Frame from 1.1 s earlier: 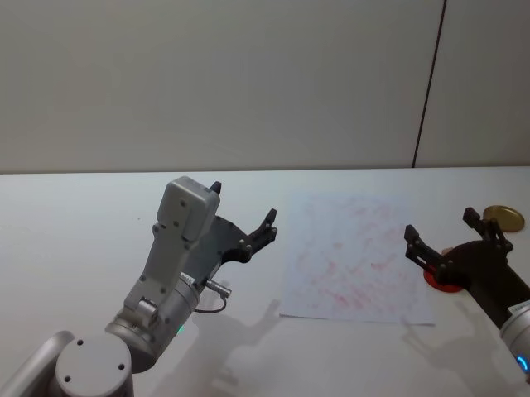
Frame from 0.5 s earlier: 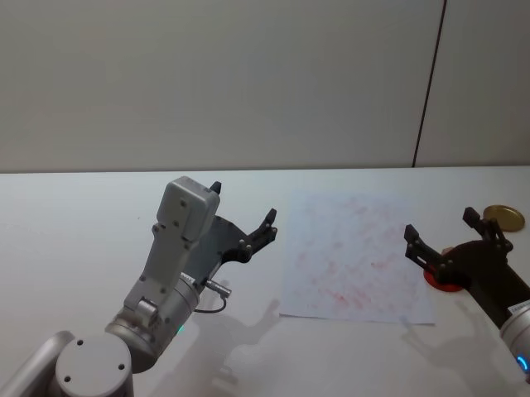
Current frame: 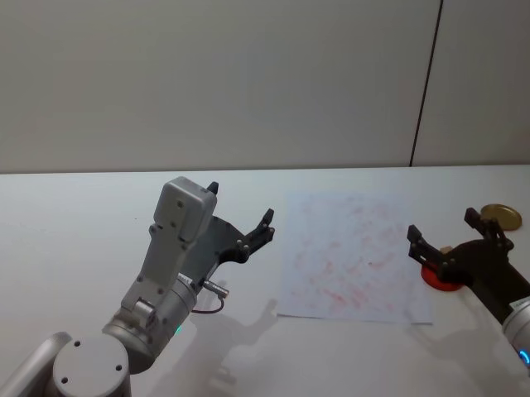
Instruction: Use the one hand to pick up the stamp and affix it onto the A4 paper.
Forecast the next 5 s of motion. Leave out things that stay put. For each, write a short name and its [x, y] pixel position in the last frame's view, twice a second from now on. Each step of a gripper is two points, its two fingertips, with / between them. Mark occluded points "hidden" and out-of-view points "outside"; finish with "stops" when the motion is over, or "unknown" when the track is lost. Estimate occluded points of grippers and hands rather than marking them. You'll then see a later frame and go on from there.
wooden stamp: [454, 262] [454, 262] [454, 262] [454, 262] [454, 262] [454, 262] [450, 253] [444, 239] [397, 222] [372, 226] [354, 235]
robot's right gripper: [412, 233]/[466, 216] [431, 243]/[482, 229] [438, 258]/[487, 247] [435, 263]/[483, 253] [430, 267]/[477, 257] [432, 267]/[466, 260] [444, 265]/[456, 262] [440, 244]/[451, 242] [394, 224]/[404, 220] [352, 228]/[363, 224] [342, 239]/[352, 234]

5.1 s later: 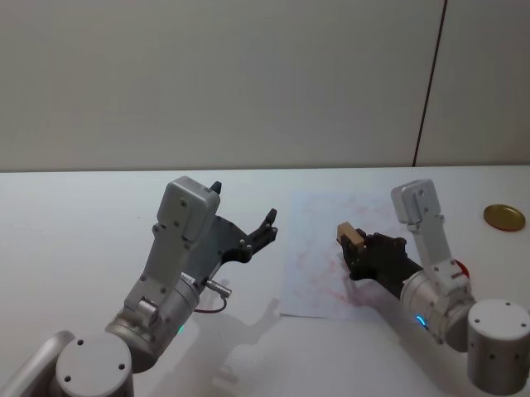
wooden stamp: [350, 237] [352, 247] [355, 252] [363, 247] [386, 217] [411, 197] [442, 216] [450, 241] [451, 248] [455, 258] [455, 257]
robot's right gripper: [342, 241]/[352, 237] [344, 252]/[353, 247] [348, 258]/[357, 253] [352, 258]/[362, 254] [362, 221]/[372, 217] [408, 198]/[419, 195] [437, 221]/[448, 218] [444, 246]/[455, 242] [446, 252]/[456, 249] [433, 261]/[459, 254] [426, 253]/[471, 241]

